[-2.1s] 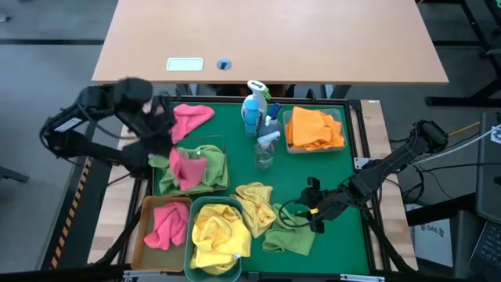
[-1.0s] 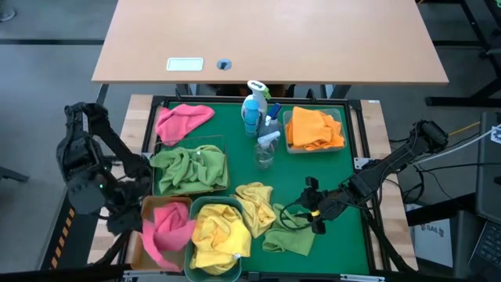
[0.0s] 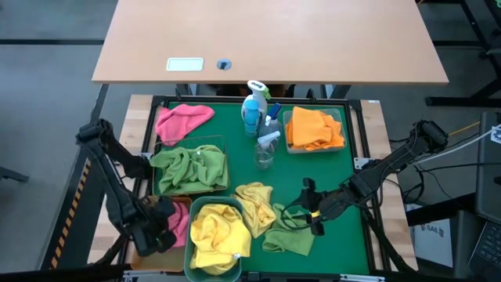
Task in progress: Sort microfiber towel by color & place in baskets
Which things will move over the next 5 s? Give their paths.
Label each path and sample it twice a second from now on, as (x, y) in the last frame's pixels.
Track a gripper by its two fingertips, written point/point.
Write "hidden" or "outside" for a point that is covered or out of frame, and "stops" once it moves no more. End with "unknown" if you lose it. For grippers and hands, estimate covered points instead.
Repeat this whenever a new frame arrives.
robot's left gripper: (164, 227)/(164, 227) (160, 223)/(163, 227) (148, 236)/(151, 240) (161, 243)/(164, 248) (187, 227)/(189, 232) (199, 222)/(201, 227) (218, 216)/(220, 222) (244, 206)/(245, 213) (258, 201)/(260, 211) (265, 203)/(266, 211) (264, 207)/(264, 207)
robot's right gripper: (292, 217)/(291, 205) (283, 215)/(282, 202) (268, 210)/(268, 199) (266, 213)/(267, 202) (265, 214)/(265, 206) (266, 213)/(266, 212) (266, 210)/(266, 210) stops

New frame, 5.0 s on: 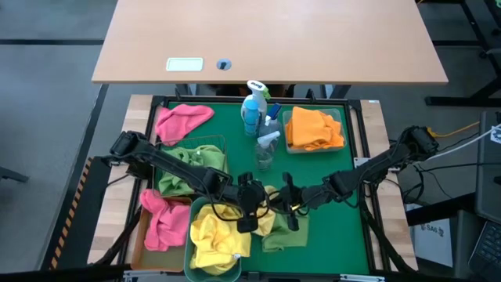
yellow microfiber towel: (259, 209) (255, 211) (254, 212) (256, 214) (262, 221) (236, 235) (223, 234) stops
robot's left gripper: (264, 207)/(264, 207) (259, 208)/(259, 208) (259, 208)/(259, 208) (262, 206)/(262, 206) (256, 210)/(256, 210) (212, 230)/(212, 230) (213, 231)/(213, 231) (218, 248)/(218, 248) (216, 240)/(217, 243) (216, 241)/(217, 248) (215, 245)/(216, 252)
robot's right gripper: (267, 207)/(267, 206) (264, 210)/(264, 209) (264, 211)/(263, 209) (270, 215)/(269, 206) (277, 221)/(275, 212) (278, 220)/(276, 212) (278, 221)/(276, 213) (278, 221)/(276, 212) (280, 224)/(278, 215) (283, 229)/(280, 219) (285, 233)/(280, 218)

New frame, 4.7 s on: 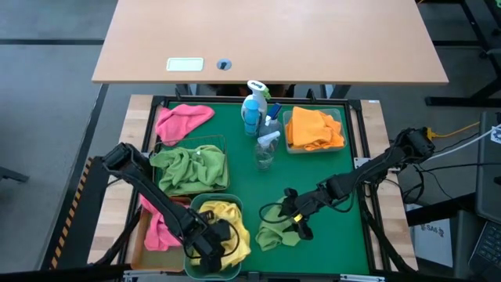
green microfiber towel: (279, 226) (279, 226) (277, 225) (276, 225) (273, 225) (263, 225) (253, 226) (245, 214) (242, 210) stops
robot's left gripper: (218, 242)/(219, 250) (213, 245)/(214, 253) (210, 243)/(210, 251) (212, 240)/(212, 249) (215, 236)/(215, 245) (218, 223)/(218, 232) (229, 217)/(230, 225) (236, 209)/(238, 216) (234, 207)/(236, 215) (232, 204)/(234, 213) (233, 203)/(236, 215)
robot's right gripper: (283, 231)/(279, 217) (285, 234)/(280, 218) (282, 229)/(279, 214) (282, 228)/(280, 215) (280, 223)/(280, 221) (270, 229)/(270, 229) (257, 220)/(256, 219) (248, 211)/(247, 211) (244, 207)/(244, 206) (242, 208)/(242, 207) (239, 208)/(239, 207)

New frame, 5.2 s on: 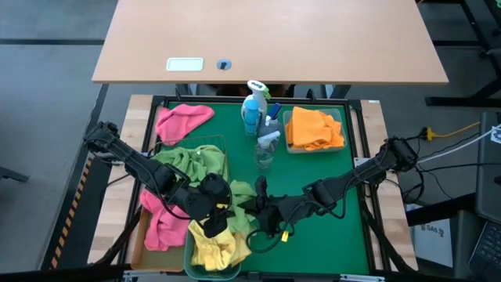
green microfiber towel: (241, 209) (239, 209) (239, 207) (229, 195) (214, 177) (201, 163) (198, 167) stops
robot's left gripper: (233, 204)/(236, 214) (234, 207)/(235, 208) (235, 206)/(235, 207) (229, 193)/(229, 194) (198, 161)/(199, 161) (191, 164)/(191, 164) (188, 173)/(189, 174) (187, 173)/(191, 178) (185, 174)/(189, 182) (195, 132)/(201, 137) (182, 108)/(189, 111)
robot's right gripper: (238, 208)/(238, 207) (238, 208)/(238, 206) (239, 213)/(237, 203) (251, 197)/(252, 187) (279, 197)/(280, 185) (282, 205)/(282, 194) (283, 215)/(282, 204) (284, 217)/(282, 206) (284, 217)/(282, 206) (282, 213)/(281, 202) (273, 189)/(272, 179)

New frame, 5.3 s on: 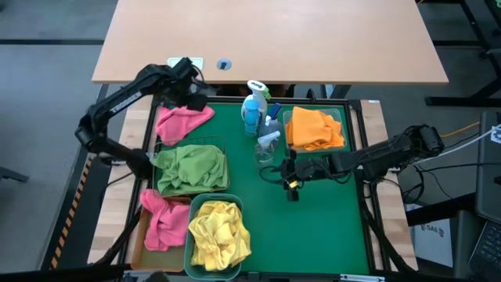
robot's left gripper: (187, 106)/(194, 108) (196, 109)/(203, 111) (193, 111)/(199, 115) (187, 107)/(191, 112) (188, 113)/(190, 119) (192, 116)/(195, 122) (194, 120)/(195, 120) (194, 116)/(194, 116) (194, 110)/(195, 111) (194, 115)/(198, 119) (196, 121)/(200, 124)
robot's right gripper: (271, 182)/(271, 172) (271, 178)/(271, 168) (271, 177)/(271, 167) (271, 172)/(272, 163) (271, 170)/(272, 161) stops

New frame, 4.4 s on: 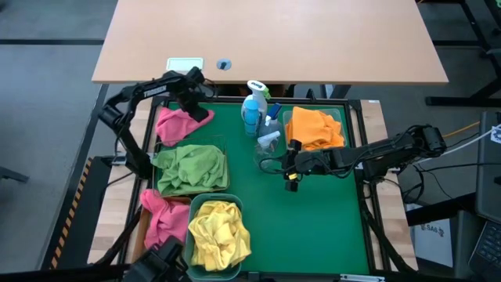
pink microfiber towel: (181, 123) (181, 123) (181, 123) (181, 123) (187, 119) (195, 111) (199, 107) (185, 114) (189, 119) (184, 143) (181, 175)
robot's left gripper: (194, 114)/(197, 117) (196, 120)/(200, 123) (195, 121)/(199, 125) (200, 124)/(200, 125) (204, 120)/(204, 120) (202, 108)/(202, 108) (195, 89)/(195, 89) (182, 94)/(182, 94) (172, 97)/(172, 97) (157, 115)/(157, 115) (168, 156)/(168, 156)
robot's right gripper: (274, 169)/(275, 160) (274, 169)/(275, 159) (274, 169)/(275, 159) (274, 169)/(275, 159) (274, 169)/(275, 159) (275, 168)/(277, 158) (297, 156)/(298, 145) (330, 146)/(331, 135) (319, 157)/(319, 147) (313, 163)/(313, 154) (313, 159)/(314, 150)

